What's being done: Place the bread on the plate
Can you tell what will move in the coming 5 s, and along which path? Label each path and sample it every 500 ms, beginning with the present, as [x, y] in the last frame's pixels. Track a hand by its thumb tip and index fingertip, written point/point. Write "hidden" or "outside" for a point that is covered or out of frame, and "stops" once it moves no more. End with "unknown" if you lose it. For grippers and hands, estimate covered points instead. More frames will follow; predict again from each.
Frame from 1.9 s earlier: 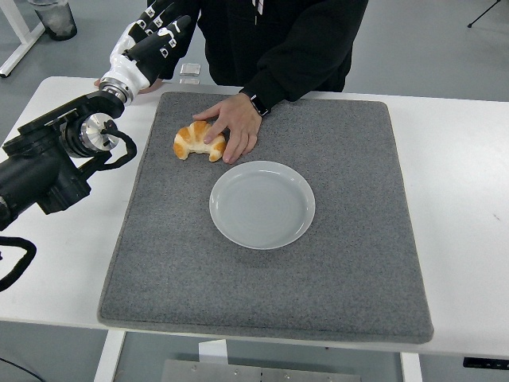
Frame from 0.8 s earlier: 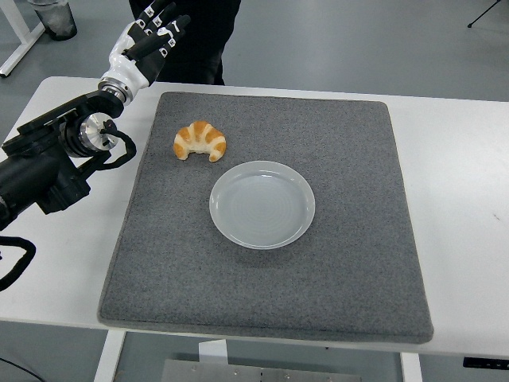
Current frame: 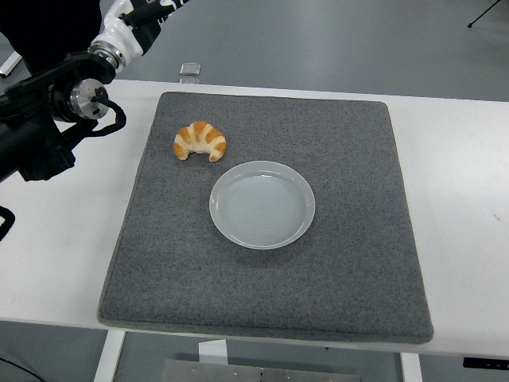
golden croissant: [200, 141] [200, 141] [200, 141] [200, 141] [200, 141] [201, 138] [204, 134] [204, 123] [170, 80] hidden [264, 0]
black and white robot hand: [194, 0]/[179, 0] [224, 21]/[237, 0] [221, 69]/[248, 20] [203, 124]/[230, 67] [199, 147]/[220, 97] [206, 154]/[222, 108] [210, 151]/[223, 120] [211, 139]/[222, 115] [178, 96]/[188, 70] [168, 14]/[179, 9] [250, 2]/[273, 0]

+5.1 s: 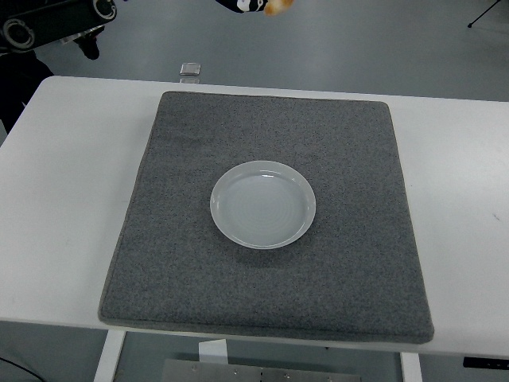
golden croissant: [264, 0] [322, 59] [295, 132] [280, 188] [262, 194] [258, 194] [257, 198] [257, 192] [262, 189] [269, 195] [269, 194]
black and white robot hand: [266, 2]/[291, 0] [318, 83]/[357, 54] [292, 150]/[325, 126] [280, 204]/[308, 183] [263, 210]/[289, 189] [259, 210]/[283, 189] [258, 214]/[282, 192] [258, 208]/[284, 181] [260, 203]/[287, 165] [263, 184]/[284, 134] [263, 129]/[273, 59]

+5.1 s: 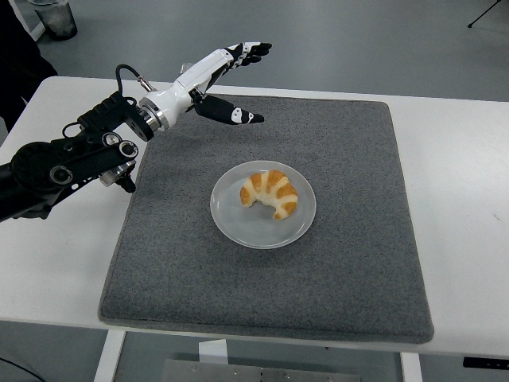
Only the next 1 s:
black and white robot hand: [263, 119]/[271, 46] [217, 19]/[201, 1] [184, 10]/[174, 0]

